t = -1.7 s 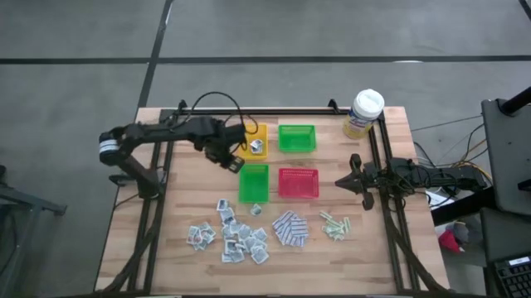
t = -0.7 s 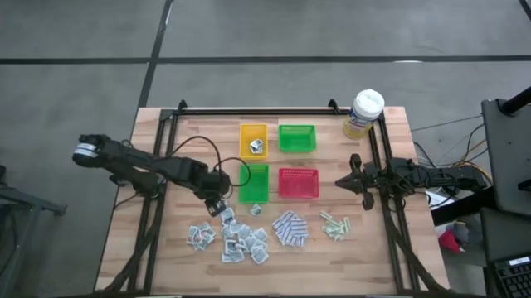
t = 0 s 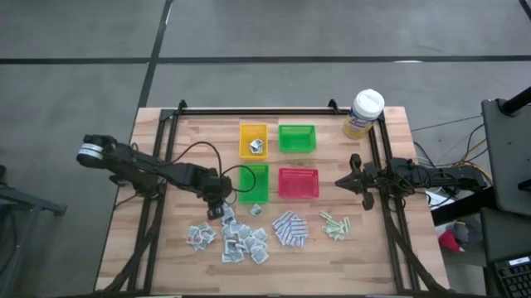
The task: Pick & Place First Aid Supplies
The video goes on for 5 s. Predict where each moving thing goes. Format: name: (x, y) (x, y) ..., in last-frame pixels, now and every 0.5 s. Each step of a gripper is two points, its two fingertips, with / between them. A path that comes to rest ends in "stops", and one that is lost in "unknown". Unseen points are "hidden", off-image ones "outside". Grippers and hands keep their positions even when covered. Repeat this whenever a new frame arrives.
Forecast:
white square packet: (222, 204) (222, 204) (222, 204) (221, 204) (221, 204) (221, 204) (221, 204) (221, 204) (221, 202) (230, 185) (246, 161)
robot's left gripper: (224, 197)/(225, 202) (225, 197)/(226, 202) (224, 195)/(225, 200) (222, 195)/(222, 199) (218, 192)/(219, 195) (221, 193)/(222, 196) (221, 197)/(222, 200) (222, 198)/(222, 198) (220, 194)/(220, 194) (229, 185)/(229, 185) (244, 144)/(244, 144)

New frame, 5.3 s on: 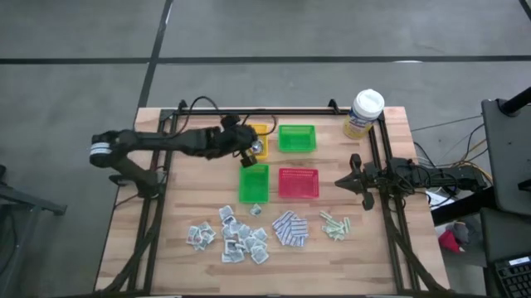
robot's left gripper: (254, 133)/(254, 133) (261, 132)/(261, 132) (256, 140)/(256, 140) (255, 143)/(255, 143) (257, 142)/(257, 142) (255, 137)/(256, 141) (238, 151)/(240, 156) (222, 191)/(225, 194) (223, 200)/(226, 203) (225, 205)/(228, 208) (229, 207)/(232, 210)

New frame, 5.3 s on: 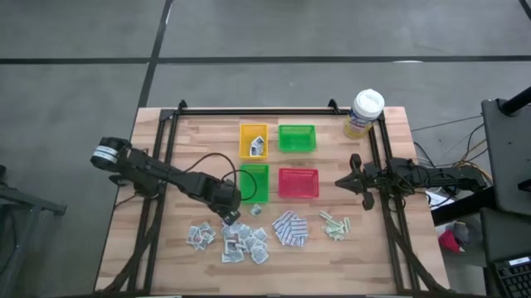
white square packet: hidden hidden hidden hidden hidden hidden hidden (249, 178) (257, 143) stops
robot's left gripper: (227, 207)/(231, 211) (225, 207)/(228, 210) (225, 204)/(228, 207) (223, 199)/(226, 202) (224, 201)/(224, 201) (221, 199)/(221, 199) (224, 197)/(224, 197) (249, 172)/(249, 172) (253, 144)/(253, 144) (259, 138)/(259, 138) (257, 138)/(257, 138)

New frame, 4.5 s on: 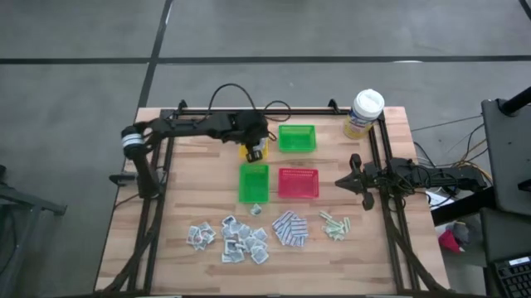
robot's left gripper: (259, 138)/(259, 138) (257, 138)/(257, 138) (257, 140)/(257, 140) (256, 141)/(256, 141) (255, 136)/(256, 141) (247, 141)/(249, 147) (233, 181)/(237, 186) (226, 210)/(231, 214) (224, 215)/(229, 219) (231, 217)/(236, 221) (230, 216)/(235, 220)

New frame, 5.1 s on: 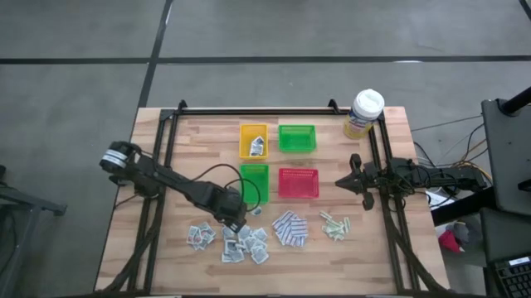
white square packet: hidden hidden hidden (221, 218) (221, 218) (221, 218) (221, 218) hidden hidden hidden (218, 207)
white square packet: (228, 233) (228, 233) (228, 231) (225, 225) (225, 225) (225, 225) (225, 224) (225, 220) hidden hidden hidden
robot's left gripper: (230, 216)/(234, 220) (230, 212)/(235, 216) (226, 206)/(230, 210) (223, 201)/(227, 206) (220, 205)/(225, 210) (221, 205)/(225, 210) (224, 206)/(224, 207) (226, 203)/(226, 203) (223, 195)/(223, 195) (219, 186)/(219, 186) (228, 159)/(228, 159)

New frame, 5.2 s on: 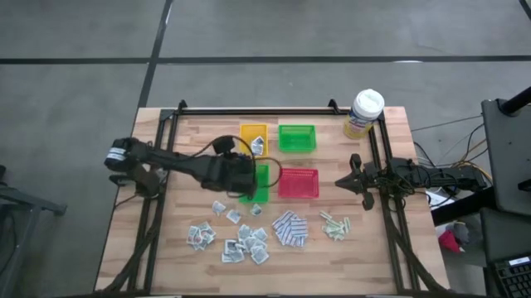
robot's left gripper: (237, 153)/(237, 153) (252, 143)/(252, 143) (252, 134)/(252, 134) (254, 142)/(254, 142) (257, 141)/(257, 141) (257, 140)/(258, 142) (247, 134)/(250, 140) (224, 163)/(228, 168) (212, 199)/(217, 203) (212, 212)/(218, 216) (214, 208)/(219, 212)

